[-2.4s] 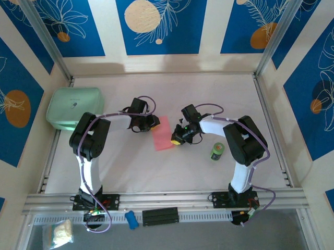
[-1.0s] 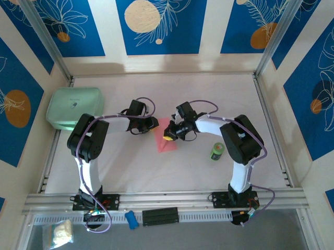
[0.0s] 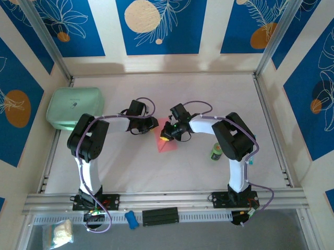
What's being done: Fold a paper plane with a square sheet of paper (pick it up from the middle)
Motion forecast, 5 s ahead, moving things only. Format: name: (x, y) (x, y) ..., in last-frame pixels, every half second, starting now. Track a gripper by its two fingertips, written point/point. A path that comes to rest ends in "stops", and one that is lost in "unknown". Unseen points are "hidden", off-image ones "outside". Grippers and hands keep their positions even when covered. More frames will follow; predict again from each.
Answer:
robot's left gripper: (155, 127)/(158, 126) (155, 127)/(158, 126) (155, 127)/(158, 126) (155, 127)/(158, 126) (155, 127)/(158, 125) (144, 122)/(148, 119) (147, 130)/(149, 128) (156, 136)/(157, 136) stops
robot's right gripper: (162, 137)/(162, 137) (162, 138)/(162, 138) (162, 137)/(162, 137) (162, 137)/(162, 137) (162, 137)/(162, 137) (158, 134)/(163, 136) (159, 134)/(162, 136) (162, 136)/(162, 136) (162, 136)/(162, 136) (164, 130)/(164, 130) (165, 134)/(165, 134)

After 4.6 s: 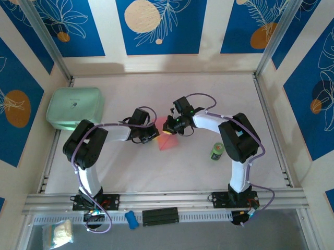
robot's left gripper: (158, 136)/(159, 136) (159, 136)/(159, 135) (159, 135)/(159, 135) (163, 133)/(165, 133) (164, 144)/(166, 144) stops
robot's right gripper: (164, 131)/(165, 131) (165, 135)/(166, 136) (168, 138)/(168, 138) (169, 138)/(169, 138) (169, 138)/(169, 138) (169, 138)/(169, 138) (169, 138)/(169, 138) (170, 137)/(170, 137) (169, 134)/(169, 134) (168, 140)/(168, 140) (168, 140)/(168, 140)

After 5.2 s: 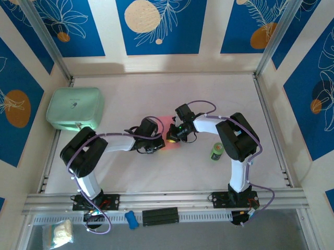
robot's left gripper: (164, 147)/(164, 147) (156, 155)/(156, 155) (162, 145)/(162, 145) (162, 146)/(162, 146) (162, 146)/(162, 146) (162, 146)/(162, 146) (162, 146)/(162, 146) (163, 134)/(165, 133) (163, 133)/(164, 132) (161, 135)/(162, 135) (161, 136)/(161, 135)
robot's right gripper: (168, 140)/(168, 140) (168, 140)/(168, 140) (168, 140)/(168, 140) (168, 137)/(168, 137) (164, 139)/(164, 139) (171, 134)/(171, 134) (182, 124)/(182, 124) (179, 126)/(182, 128) (175, 132)/(178, 135) (172, 133)/(176, 136) (171, 134)/(174, 137)

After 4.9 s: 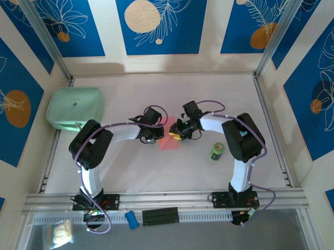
pink folded paper: (168, 133) (168, 133) (166, 126) (164, 120) (162, 115) (160, 114) (163, 112) (152, 108) (148, 119) (148, 125) (151, 125)
robot's left gripper: (161, 136)/(161, 135) (161, 136)/(161, 135) (159, 135)/(160, 135) (145, 129)/(153, 125) (149, 129)/(158, 120) (158, 122)/(161, 116) (159, 118)/(160, 117) (152, 115)/(152, 115) (143, 121)/(144, 121) (152, 128)/(158, 131) (141, 123)/(155, 121)
robot's right gripper: (171, 134)/(174, 136) (169, 134)/(171, 136) (168, 135)/(169, 135) (167, 129)/(167, 129) (165, 116)/(165, 116) (165, 113)/(165, 113) (166, 112)/(167, 115) (183, 110)/(189, 114) (194, 111)/(204, 115) (207, 113)/(216, 118) (184, 119)/(191, 122)

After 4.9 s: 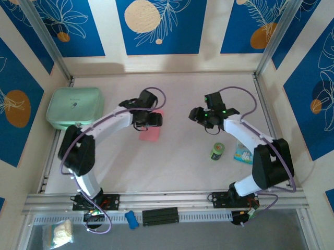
pink folded paper: (151, 125) (151, 125) (152, 127) (158, 132) (160, 133) (160, 133) (160, 133) (161, 132) (161, 131) (163, 129) (164, 129)
robot's left gripper: (146, 123)/(158, 123) (123, 128)/(139, 121) (125, 127)/(140, 119) (132, 128)/(145, 120) (142, 137)/(153, 129) (148, 141)/(157, 135) (151, 140)/(156, 136) (153, 136)/(159, 132) (154, 136)/(158, 134) (155, 134)/(155, 134) (156, 134)/(156, 133)
robot's right gripper: (192, 117)/(200, 121) (155, 127)/(162, 129) (153, 133)/(159, 134) (162, 138)/(167, 137) (161, 134)/(165, 135) (163, 137)/(166, 138) (164, 137)/(167, 138) (164, 137)/(167, 138) (164, 136)/(167, 137) (163, 130)/(169, 132) (161, 132)/(168, 128)

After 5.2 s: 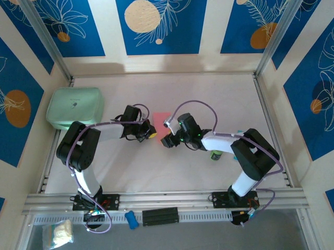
pink folded paper: (164, 129) (163, 128) (162, 128) (162, 128) (161, 129) (161, 130) (161, 132) (161, 134) stops
robot's left gripper: (156, 133)/(156, 133) (156, 132)/(156, 132) (156, 132)/(156, 132) (155, 133)/(156, 132) (154, 134)/(155, 133) (151, 129)/(155, 126) (156, 130)/(158, 128) (158, 130)/(159, 129) stops
robot's right gripper: (163, 139)/(169, 132) (157, 145)/(163, 134) (159, 139)/(163, 132) (160, 140)/(162, 134) (160, 139)/(161, 136) (160, 146)/(161, 145) (160, 149)/(161, 149) (163, 146)/(163, 146) (165, 139)/(166, 139) stops

